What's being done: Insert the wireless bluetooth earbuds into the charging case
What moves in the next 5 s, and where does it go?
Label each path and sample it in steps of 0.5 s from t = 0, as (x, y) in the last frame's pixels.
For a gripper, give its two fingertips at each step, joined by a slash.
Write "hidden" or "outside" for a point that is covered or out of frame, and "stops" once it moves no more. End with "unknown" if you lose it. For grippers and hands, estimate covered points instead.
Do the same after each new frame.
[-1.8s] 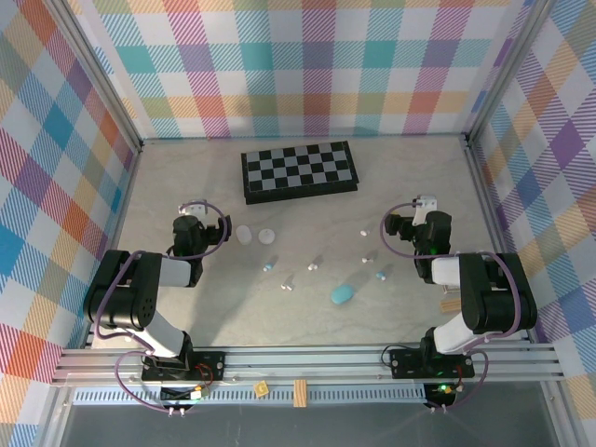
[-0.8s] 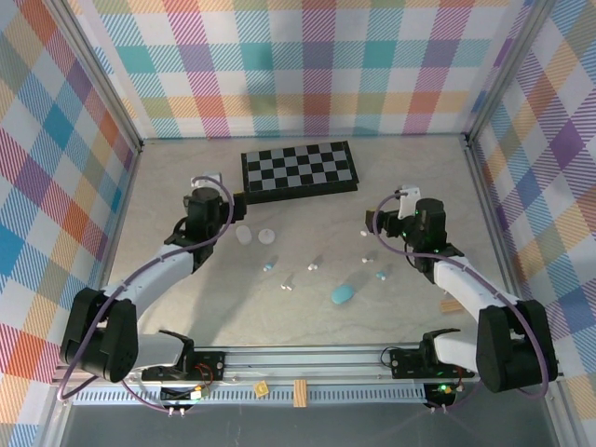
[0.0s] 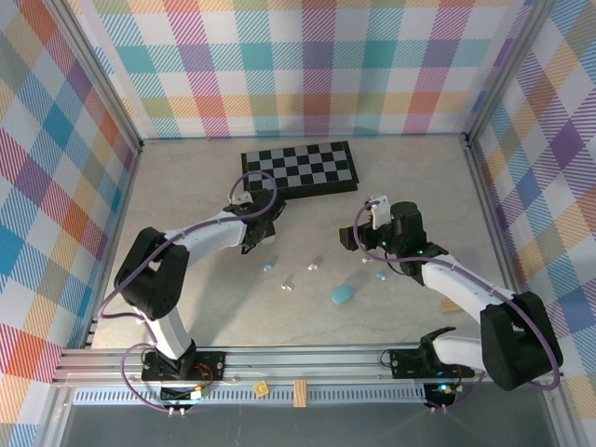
white charging case: hidden hidden hidden hidden hidden hidden hidden (285, 207) (295, 210) (309, 215) (318, 215)
robot's left gripper: (230, 233)/(259, 225) (237, 237)/(257, 232) (237, 237)/(257, 230) (234, 238)/(253, 231) (236, 237)/(253, 231) (237, 239)/(252, 233) (240, 237)/(250, 233) (268, 209)/(281, 211) (307, 215)/(314, 225) (314, 219)/(320, 230) (308, 209)/(326, 235)
robot's right gripper: (341, 229)/(367, 218) (339, 231)/(365, 220) (337, 233)/(362, 223) (335, 234)/(360, 222) (333, 234)/(358, 222) (332, 234)/(357, 223) (331, 233)/(356, 222) (328, 207)/(351, 207) (318, 208)/(334, 218) (318, 215)/(323, 220) (327, 207)/(329, 211)

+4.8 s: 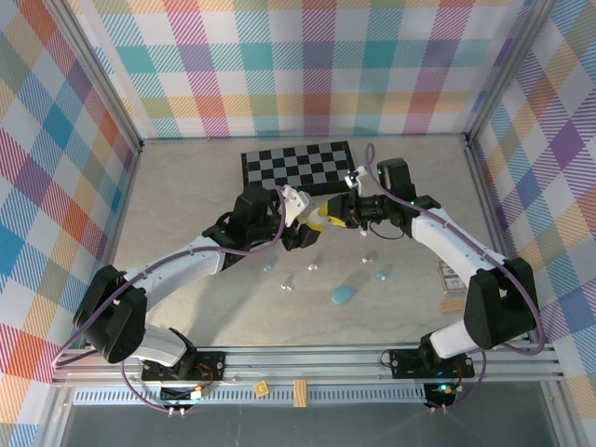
white charging case: (317, 218) (319, 210) (322, 201) (324, 197) (324, 197) (325, 197) (322, 208) (318, 216) (313, 222) stops
robot's left gripper: (314, 215)/(322, 229) (300, 203)/(320, 227) (310, 190)/(326, 213) (320, 190)/(332, 209) (324, 193)/(334, 207) (326, 196)/(333, 206) (326, 206)/(331, 217) (310, 212)/(314, 223) (312, 222)/(315, 233) stops
robot's right gripper: (321, 213)/(324, 216) (331, 200)/(332, 204) (332, 193)/(332, 197) (332, 191)/(332, 195) (332, 191)/(332, 196) (332, 191)/(331, 196) (336, 184)/(340, 199) (327, 222)/(344, 195) (317, 235)/(331, 202) (317, 223)/(336, 193) (318, 206)/(342, 179)

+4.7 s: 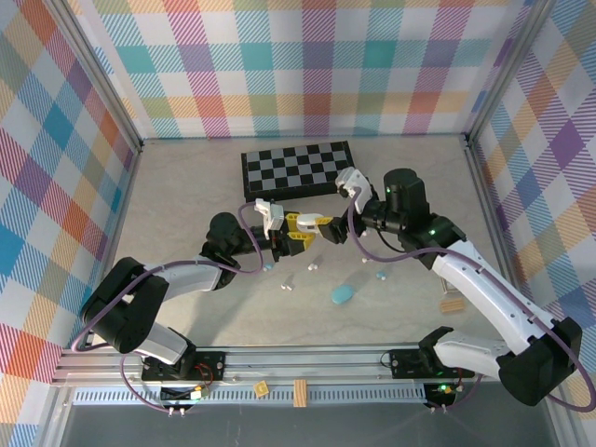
white earbud: (364, 233) (364, 233) hidden hidden hidden hidden hidden hidden hidden hidden (291, 320)
robot's right gripper: (318, 219)/(339, 189) (318, 205)/(342, 179) (353, 182)/(382, 174) (363, 221)/(394, 221) (361, 235)/(376, 224) (361, 232)/(368, 225) (361, 235)/(368, 229) (363, 236)/(368, 232) (354, 230)/(360, 228) (343, 226)/(348, 226) (338, 227)/(344, 225)

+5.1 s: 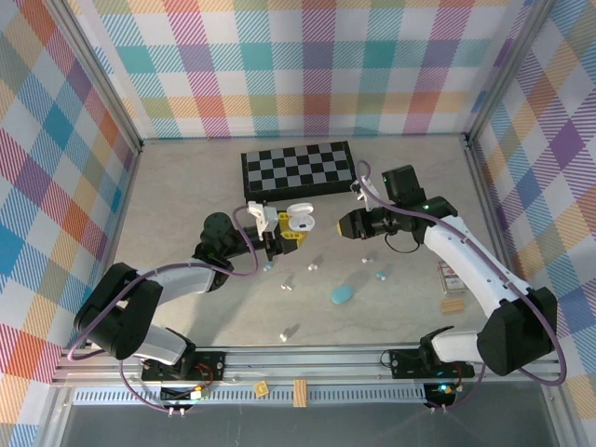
white charging case: (301, 218) (283, 203) (261, 191) (253, 189) (251, 190) (252, 191) (252, 192) (252, 192) (251, 192) (246, 190) (238, 188)
white earbud: (284, 336) (269, 353) (269, 353) (269, 353) (268, 354) (266, 354) (266, 351) (298, 288) (304, 246) (303, 233) (304, 233)
robot's left gripper: (302, 221)/(305, 232) (288, 207)/(293, 217) (260, 194)/(268, 202) (253, 193)/(261, 201) (252, 193)/(260, 202) (253, 196)/(261, 204) (253, 196)/(261, 204) (253, 196)/(261, 204) (253, 197)/(261, 205) (249, 195)/(257, 204) (230, 192)/(239, 198)
robot's right gripper: (338, 229)/(345, 227) (327, 254)/(338, 249) (299, 323)/(301, 305) (281, 350)/(277, 334) (276, 354)/(271, 342) (274, 352)/(272, 349) (275, 348)/(275, 347) (307, 288)/(307, 288) (309, 246)/(309, 246) (310, 239)/(312, 236) (300, 235)/(310, 223)

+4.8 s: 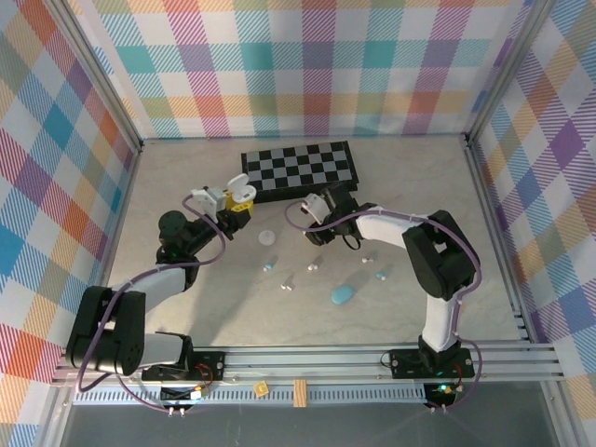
white charging case: (242, 189) (232, 187) (222, 185) (218, 184) (218, 184) (219, 185) (244, 196) (273, 204) (291, 209) stops
white earbud: (304, 233) hidden hidden hidden hidden hidden hidden hidden (296, 213) stops
robot's left gripper: (243, 193)/(251, 201) (222, 188)/(231, 194) (220, 189)/(229, 195) (220, 189)/(229, 195) (220, 189)/(229, 195) (221, 190)/(230, 196) (244, 198)/(252, 206) (280, 210)/(286, 219) (294, 213)/(299, 223) stops
robot's right gripper: (310, 235)/(319, 224) (294, 229)/(304, 217) (302, 237)/(308, 229) (303, 236)/(307, 231) (304, 235)/(308, 230) (310, 233)/(314, 230) (315, 221)/(319, 219) (302, 211)/(305, 210) stops

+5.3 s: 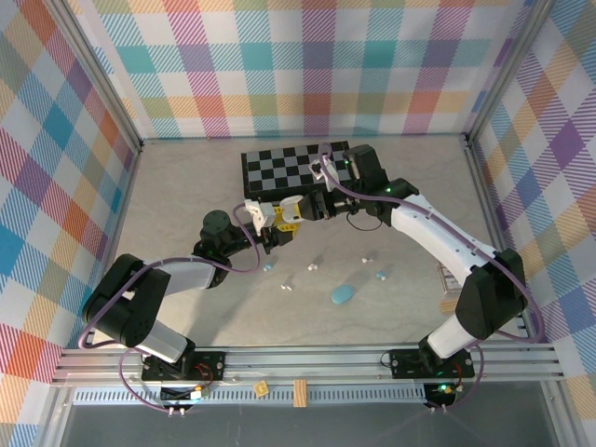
white charging case: (292, 210) (292, 208) (287, 209) (281, 210) (279, 209) (280, 209) (280, 209) (281, 209) (281, 210) (284, 207) (288, 206)
robot's left gripper: (295, 214)/(300, 224) (293, 211)/(298, 221) (289, 210)/(294, 221) (281, 212)/(287, 223) (280, 212)/(286, 223) (281, 211)/(286, 221) (281, 211)/(287, 222) (282, 212)/(288, 223) (282, 212)/(288, 223) (283, 210)/(290, 219) (293, 208)/(301, 217)
robot's right gripper: (296, 209)/(304, 206) (331, 213)/(342, 209) (329, 236)/(345, 237) (296, 250)/(309, 248) (296, 259)/(307, 256) (302, 267)/(310, 264) (306, 270)/(313, 268) (309, 274)/(314, 273) (313, 269)/(317, 268) (320, 239)/(325, 238) (308, 206)/(313, 204)

